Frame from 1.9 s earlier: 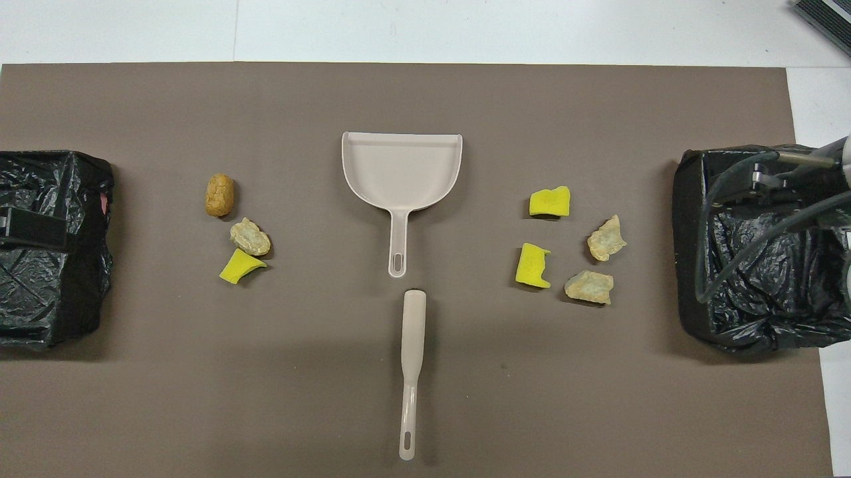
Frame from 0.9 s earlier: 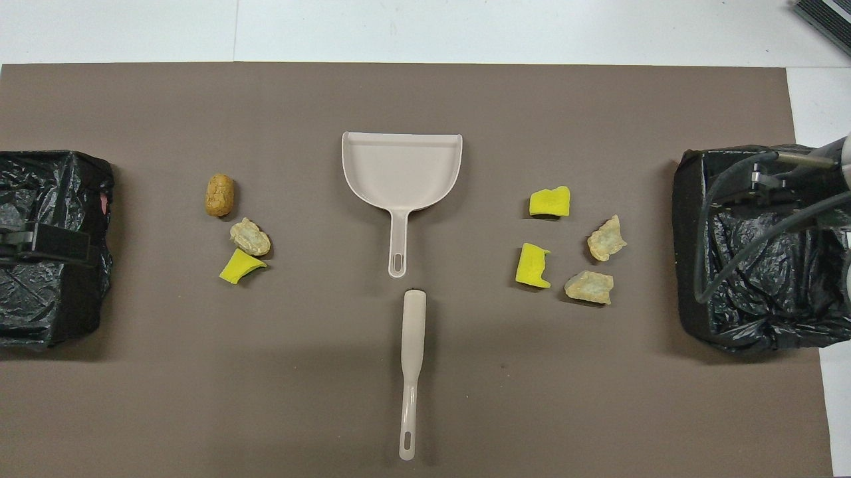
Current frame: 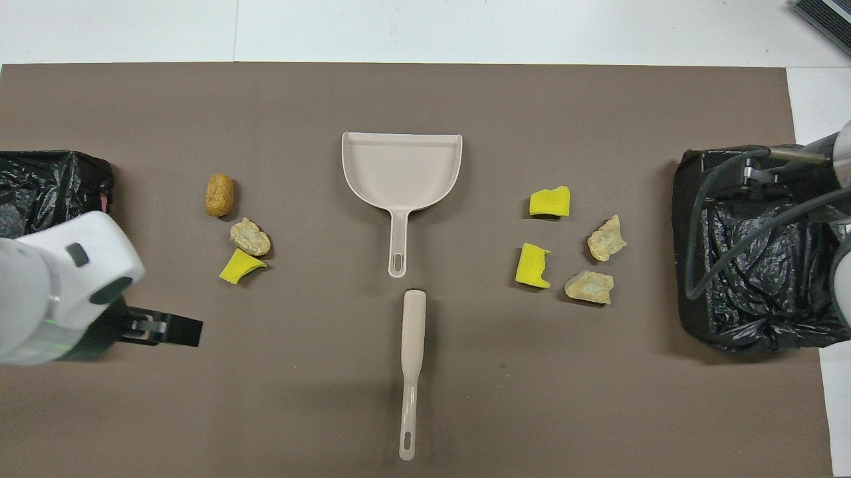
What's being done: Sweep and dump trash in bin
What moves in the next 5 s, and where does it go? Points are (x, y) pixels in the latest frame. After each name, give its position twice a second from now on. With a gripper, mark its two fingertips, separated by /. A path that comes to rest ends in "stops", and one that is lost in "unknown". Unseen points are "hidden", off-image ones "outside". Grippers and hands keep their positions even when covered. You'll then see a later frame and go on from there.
beige dustpan: (402, 183) (402, 183) (402, 183) (402, 183) (402, 183) (402, 183) (402, 174) (422, 165) (423, 187) (423, 208) (419, 228)
beige hand brush: (412, 372) (412, 372) (412, 372) (412, 372) (412, 372) (413, 372) (411, 373) (403, 376) (390, 373) (378, 370) (230, 310)
robot's left gripper: (293, 358)/(225, 355) (402, 400)/(343, 397) (415, 399)/(363, 400) (413, 398)/(364, 399) (407, 400)/(376, 401) (409, 400)/(375, 402) (416, 410)/(379, 410) (407, 415)/(388, 415) (397, 412)/(382, 412) (353, 405)/(337, 405) (231, 370)/(213, 372)
robot's right gripper: (721, 197)/(648, 188) (564, 179)/(504, 172) (460, 195)/(406, 190) (423, 216)/(373, 216) (426, 223)/(384, 223) (413, 226)/(392, 226) (413, 221)/(396, 222) (457, 199)/(442, 207) (474, 205)/(466, 219) (481, 214)/(477, 230) (473, 224)/(472, 240)

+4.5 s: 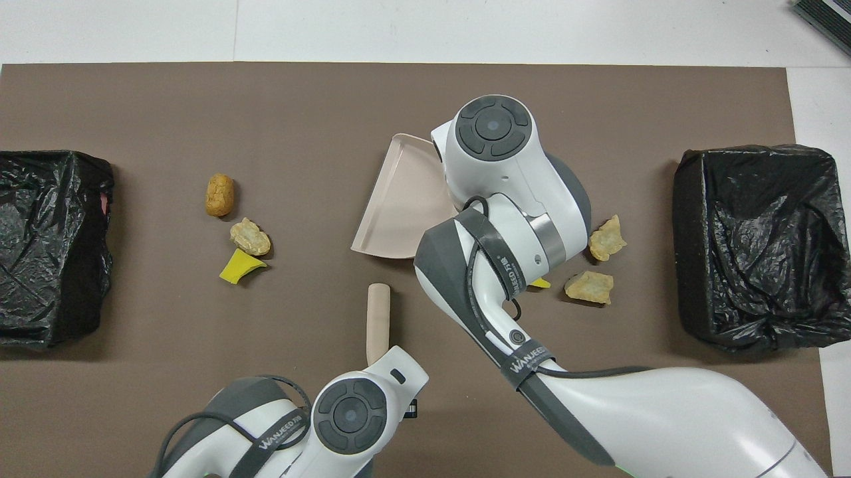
beige dustpan: (423, 208) (418, 229) (410, 236) (402, 236) (399, 237) (396, 238) stops
beige hand brush: (378, 370) (220, 307) (158, 259) (183, 246) (247, 259) (305, 270) (274, 285) (252, 327) (295, 320) (340, 296) (348, 289)
brown oval nugget: (219, 195) (219, 195) (219, 195) (223, 194) (275, 199) (336, 199) (358, 198) stops
pale food chunk: (250, 238) (250, 238) (250, 238) (250, 238) (289, 243) (345, 251) (369, 262) (368, 262) (368, 262) (392, 250) (399, 245)
yellow sponge scrap: (241, 267) (241, 267) (241, 267) (241, 267) (260, 274) (279, 283) (282, 285) (282, 285) (311, 275) (358, 256) (370, 249)
robot's left gripper: (348, 405)/(332, 405) (223, 365)/(206, 367) (134, 290)/(118, 293) (196, 286)/(183, 289) (285, 307)/(272, 308) (341, 315)/(328, 316) (284, 325)/(269, 330) (264, 365)/(250, 374) (310, 355)/(296, 361) (353, 332)/(339, 336) (360, 328)/(346, 330)
robot's right gripper: (481, 214)/(478, 230) (473, 223)/(471, 240) (462, 218)/(462, 234) (455, 221)/(455, 237) (453, 221)/(454, 237) (447, 223)/(448, 238) stops

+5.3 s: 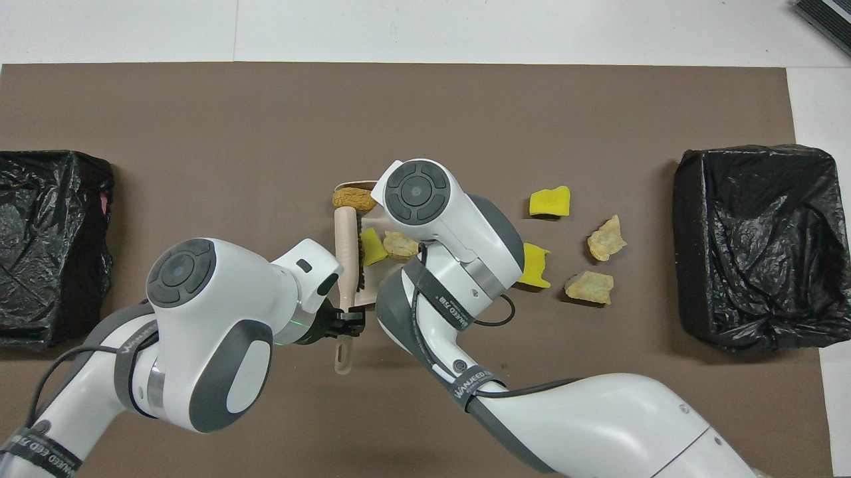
beige dustpan: (391, 240) (391, 240) (399, 232) (520, 202) (619, 199) (736, 219) (802, 238) (803, 236) (815, 231) (843, 224) (760, 201)
beige hand brush: (347, 287) (286, 297) (287, 335) (336, 350) (347, 356) (350, 361) stops
brown oval nugget: (354, 199) (354, 199) (362, 191) (482, 150) (583, 144) (707, 165) (781, 188) (766, 193) (747, 199) (742, 208) hidden
pale food chunk: (400, 244) (399, 248) (409, 243) (534, 218) (631, 216) (750, 236) (821, 255) (782, 253) (747, 250) (746, 248) hidden
yellow sponge scrap: (371, 247) (368, 260) (376, 252) (494, 226) (591, 225) (711, 245) (779, 262) (746, 257) (719, 256) stops
robot's left gripper: (331, 329)/(316, 330) (287, 356)/(270, 358) (312, 395)/(295, 397) (352, 392)/(337, 394) (357, 399)/(342, 400) (361, 404)/(346, 405) (365, 403)/(341, 406) (345, 351)/(294, 365) (238, 298)/(182, 309) (140, 273)/(78, 279) (121, 236)/(54, 240)
robot's right gripper: (443, 220)/(445, 236) (444, 219)/(446, 235) (479, 197)/(480, 214) (599, 184)/(599, 204) (757, 193)/(758, 213) outside outside outside outside outside outside

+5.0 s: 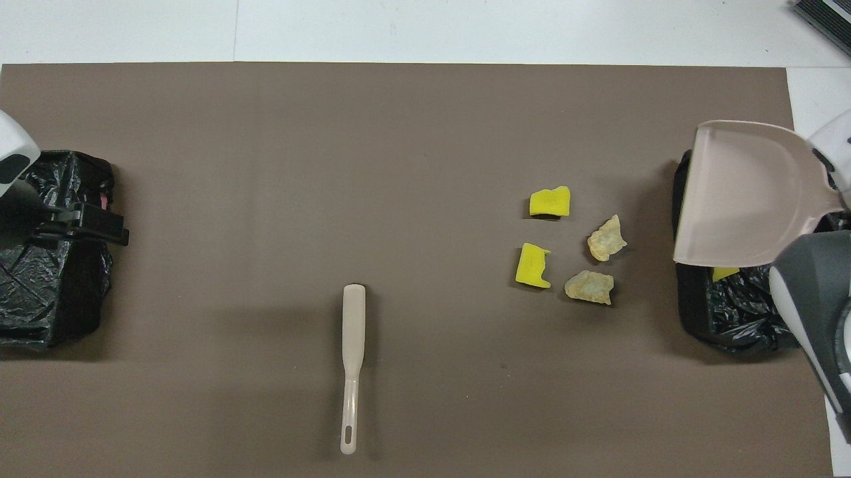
beige dustpan: (754, 199) (683, 182) (522, 148) (437, 150) (377, 168) (361, 173) (343, 183) (344, 194) stops
robot's left gripper: (119, 236)/(52, 240) (88, 251)/(12, 254) (85, 251)/(8, 255) (81, 251)/(5, 255) (73, 269)/outside (63, 272)/outside stops
robot's right gripper: outside (695, 189)/(683, 207) (556, 192)/(539, 203) (449, 197)/(431, 197) (383, 218)/(366, 216) (355, 234)/(338, 233) (352, 232)/(334, 231) (354, 231)/(325, 228) (354, 249)/(309, 246) (369, 352)/(318, 352) (380, 427)/(333, 428)

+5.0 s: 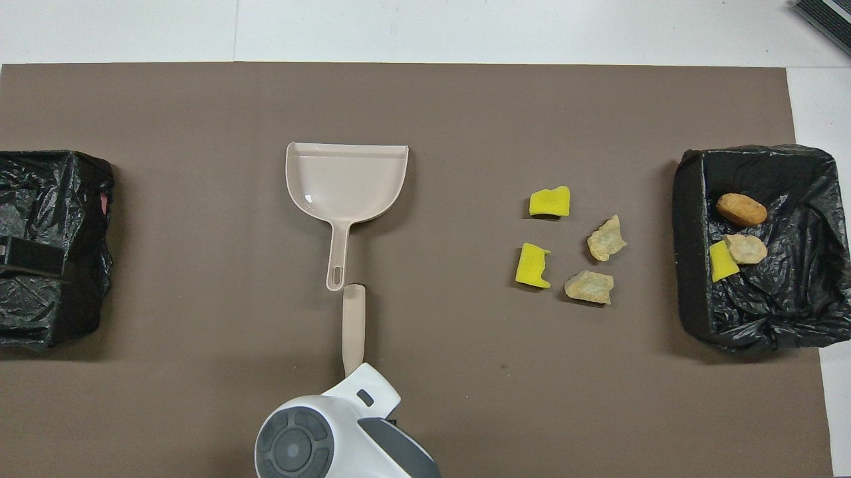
beige hand brush: (352, 366) (352, 366) (352, 366) (352, 366) (350, 365) (387, 365) (514, 360) (580, 334) (620, 327) (610, 299) (559, 265)
yellow sponge scrap: (551, 202) (551, 202) (551, 202) (551, 202) (551, 202) (551, 202) (551, 202) (551, 202) (551, 202) (544, 198) (512, 188)
yellow sponge scrap: (533, 266) (533, 266) (533, 266) (533, 266) (533, 266) (533, 266) (533, 266) (533, 266) (533, 266) (530, 264) (506, 248)
pale food chunk: (606, 239) (606, 239) (606, 239) (606, 239) (606, 239) (606, 239) (606, 239) (606, 239) (606, 239) (589, 225) (543, 200)
pale food chunk with orange crust: (589, 287) (589, 287) (589, 287) (589, 287) (589, 287) (589, 287) (589, 287) (589, 287) (589, 287) (575, 276) (535, 256)
robot's left gripper: (63, 272)/outside (63, 272)/outside (63, 272)/outside (64, 272)/outside (127, 250)/(52, 248) (180, 214)/(114, 209) (308, 231)/(252, 221) (363, 266)/(315, 254) (366, 269)/(318, 259) (346, 274)/(328, 271) (314, 264)/(297, 259)
robot's right gripper: (380, 422)/(333, 424) (376, 421)/(335, 422) (378, 409)/(341, 410) (367, 408)/(341, 408) (357, 403)/(343, 403) (401, 412)/(386, 410) (515, 414)/(499, 411) (585, 378)/(569, 374) (636, 369)/(621, 365) (614, 344)/(599, 341) (562, 299)/(548, 297)

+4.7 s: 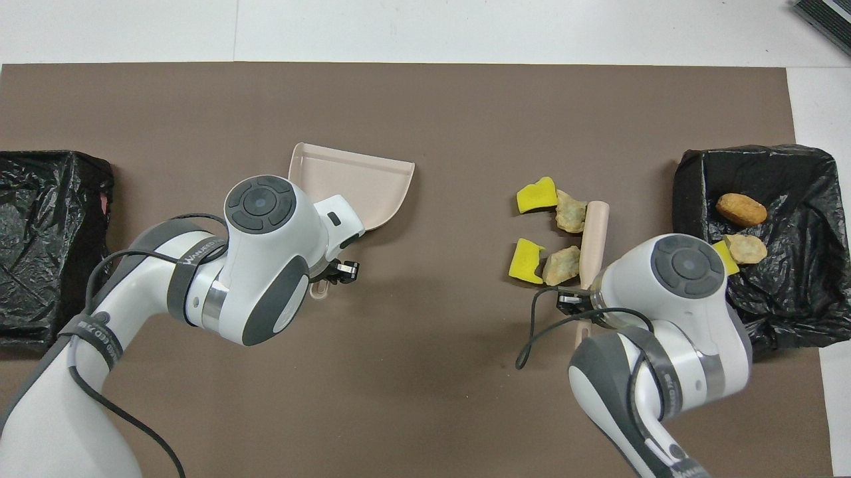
beige dustpan: (346, 198) (318, 179) (315, 231) (336, 247) (349, 250) stops
beige hand brush: (589, 275) (530, 255) (497, 254) (493, 256) (455, 271) (422, 283) (378, 303) (422, 251) (520, 190) (539, 186) (484, 219)
yellow sponge scrap: (537, 195) (487, 181) (456, 170) (456, 169) (452, 162) (452, 162) (452, 162) (452, 162) (452, 162) (450, 163) (432, 170)
yellow sponge scrap: (527, 262) (486, 235) (447, 235) (443, 236) (419, 247) (410, 254) (414, 256) hidden (428, 249) stops
pale food chunk: (572, 212) (516, 187) (484, 178) (483, 178) (480, 181) (480, 181) (480, 181) (480, 181) (480, 181) (477, 183) (443, 204)
pale food chunk with orange crust: (562, 266) (510, 247) (472, 247) (467, 249) (432, 267) (414, 275) hidden (391, 279) stops
robot's left gripper: (332, 277)/(314, 274) (271, 252)/(255, 242) (223, 278)/(215, 262) (252, 285)/(247, 269) (258, 282)/(253, 265) (253, 282)/(248, 264) (253, 281)/(249, 263) stops
robot's right gripper: (593, 318)/(579, 316) (534, 294)/(521, 291) (501, 295)/(487, 293) (502, 295)/(488, 294) (464, 313)/(451, 313) (407, 343)/(393, 345) (394, 353)/(379, 356) (434, 297)/(420, 300) (539, 227)/(525, 230) (565, 224)/(552, 228) (497, 257)/(485, 261)

